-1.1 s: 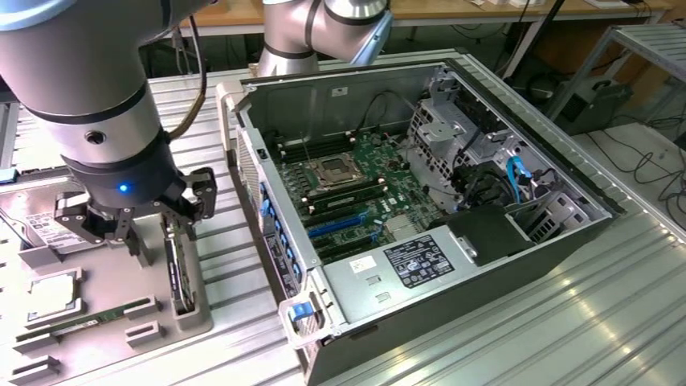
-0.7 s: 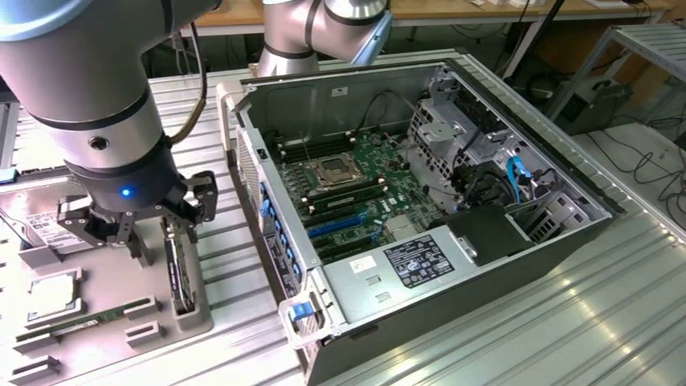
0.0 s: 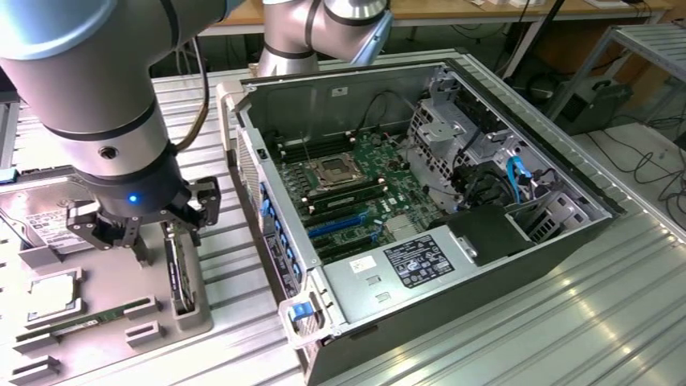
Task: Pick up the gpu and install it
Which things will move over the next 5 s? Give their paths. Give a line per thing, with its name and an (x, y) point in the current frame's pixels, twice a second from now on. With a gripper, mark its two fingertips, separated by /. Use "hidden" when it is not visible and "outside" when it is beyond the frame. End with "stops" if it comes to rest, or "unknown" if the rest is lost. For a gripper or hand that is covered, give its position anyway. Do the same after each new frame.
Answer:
gripper: (196, 242)/(147, 254) (197, 245)/(149, 257) (198, 249)/(150, 261) (199, 253)/(153, 266) (200, 257)/(155, 269) (194, 261)/(163, 269) (191, 264)/(168, 271) (188, 266)/(171, 270) stops

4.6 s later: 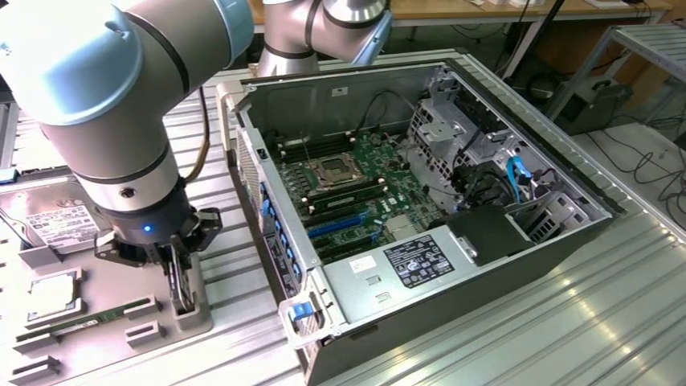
black graphics card: (179, 267) (178, 264) (176, 261) (175, 259) (174, 257) (173, 255) (172, 252) (171, 250) (170, 248) (169, 245) (168, 242)
gripper: (187, 265)/(172, 269) (186, 262)/(171, 266) (185, 259)/(170, 263) (184, 256)/(169, 260) (183, 252)/(167, 256) (182, 250)/(167, 254) (181, 248)/(166, 252) (181, 246)/(165, 250) (180, 243)/(164, 246) (179, 240)/(163, 244) (178, 237)/(162, 241)

